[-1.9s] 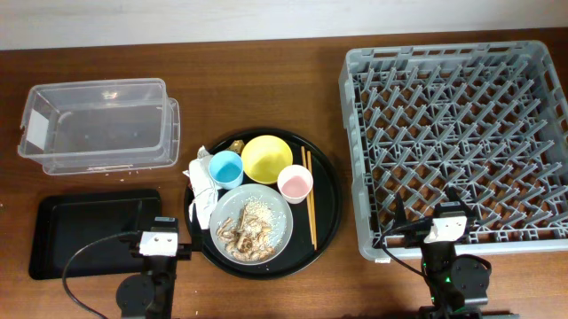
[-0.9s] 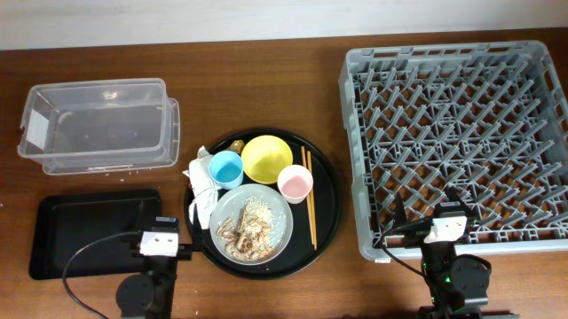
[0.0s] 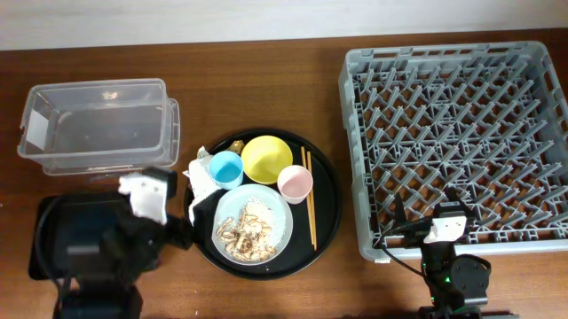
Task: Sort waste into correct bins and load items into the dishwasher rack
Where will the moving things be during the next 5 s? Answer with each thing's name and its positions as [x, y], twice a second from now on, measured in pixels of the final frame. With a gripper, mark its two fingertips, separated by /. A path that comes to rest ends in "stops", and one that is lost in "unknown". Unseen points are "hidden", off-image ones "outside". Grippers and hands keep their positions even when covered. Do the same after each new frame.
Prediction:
white crumpled napkin: [202, 191] [202, 191] [202, 191] [201, 192] [189, 180] [147, 136] [113, 113] [123, 129] stops
robot's left gripper: [170, 179]/[218, 194] [167, 199]/[207, 190] [183, 198]/[200, 194] [192, 202]/[206, 199] [199, 199]/[199, 199] [131, 118]/[131, 118] [87, 117]/[105, 87] [175, 154]/[200, 146] [171, 180]/[195, 180] [183, 167]/[206, 173] [194, 168]/[212, 174]

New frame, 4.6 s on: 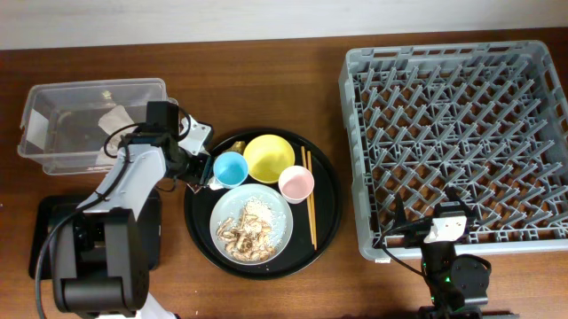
gold foil wrapper: [216, 167] [214, 165] [209, 158] [183, 115] [71, 83] hidden [85, 137] stops
pink cup: [296, 184] [299, 185] [306, 177] stops
round black tray: [263, 204] [265, 205] [274, 198] stops
grey plate with food scraps: [251, 224] [255, 226] [264, 221] stops
wooden chopsticks: [310, 197] [312, 198] [320, 190] stops
robot's left gripper: [189, 165]/[212, 172] [197, 170]/[206, 173] [200, 166]/[200, 166] [178, 131]/[178, 131] [92, 107]/[94, 105] [84, 129]/[107, 107] [54, 207]/[85, 163] stops
robot's right gripper: [399, 194]/[447, 189] [399, 194]/[447, 189] [399, 194]/[447, 189] [399, 194]/[447, 189] [399, 194]/[447, 189] [399, 194]/[447, 189] [399, 194]/[447, 189] [399, 194]/[447, 189] [351, 242]/[364, 213] [365, 151]/[393, 139] [272, 161]/[313, 142]

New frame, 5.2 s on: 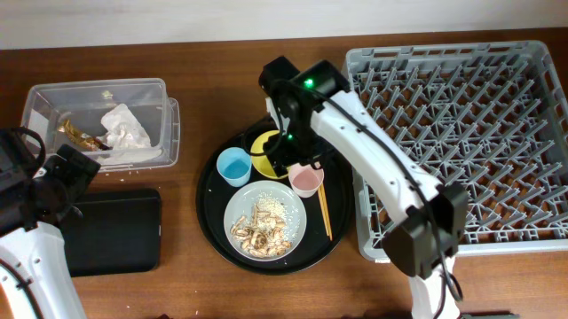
pink cup: [306, 177] [306, 179] [306, 182] [361, 154] [417, 126] [417, 122] [417, 127] [428, 151] [431, 156] stops
robot's right gripper: [278, 175]/[308, 163] [283, 193]/[301, 187] [291, 198]/[297, 195] [300, 150]/[301, 150] [429, 107]/[429, 107] [429, 120]/[429, 120] [424, 127]/[424, 127] [462, 150]/[467, 155] [343, 148]/[365, 146] [210, 186]/[231, 168] [193, 171]/[227, 145]

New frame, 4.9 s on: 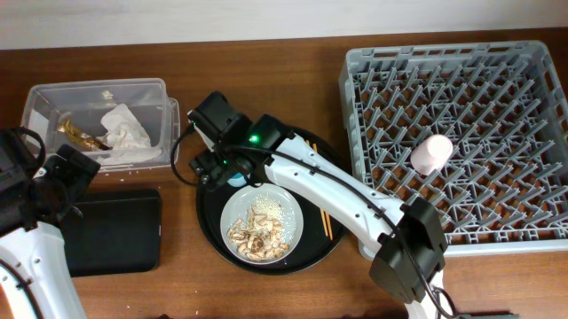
blue cup: [234, 167] hidden hidden hidden [337, 96] [381, 150] [377, 169] [371, 180] [376, 187] [390, 185] [405, 185]
robot's right gripper: [201, 174]/[232, 151] [207, 183]/[226, 167] [218, 182]/[226, 175] [222, 145]/[222, 145] [372, 91]/[372, 91] [412, 144]/[412, 144] [390, 161]/[390, 161] [385, 172]/[385, 172] [388, 176]/[389, 178] [403, 169]/[404, 171] [410, 168]/[414, 175]

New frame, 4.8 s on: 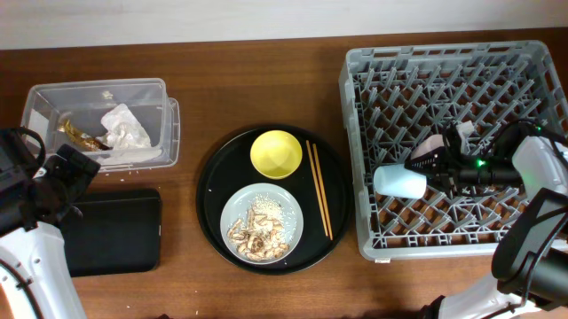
blue cup: [399, 182] [416, 191] [416, 192] [415, 192] [416, 192] [414, 190] [414, 190] [416, 191] hidden [416, 191] [416, 191]
yellow bowl: [276, 154] [276, 154] [276, 154] [276, 154] [276, 154] [276, 154] [275, 154] [275, 154] [275, 154] [294, 142] [386, 83]
robot's right gripper: [406, 167]/[408, 172] [431, 171]/[463, 197] [415, 185]/[415, 185] [430, 189]/[431, 189] [365, 166]/[389, 164] [356, 163]/[364, 162] [356, 159]/[361, 159] [307, 136]/[342, 136] [246, 157]/[268, 150] [254, 171]/[259, 169] [314, 90]/[315, 90]

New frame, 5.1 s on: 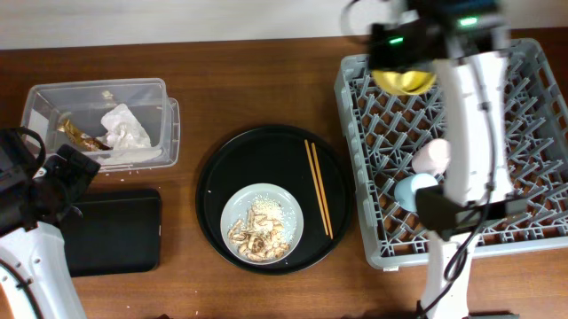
yellow bowl: [404, 71] [467, 64] [425, 72] [435, 79] [445, 86] [455, 93] [455, 93] [450, 101] stops
robot's right gripper: [367, 62]/[367, 62] [460, 51]/[461, 51] [429, 59]/[429, 60] [448, 74]/[449, 84] [487, 46]/[502, 57] [457, 76]/[465, 81] [467, 67]/[467, 67] [456, 92]/[457, 92] [385, 94]/[422, 98] [287, 167]/[330, 154] [289, 154]/[305, 150]

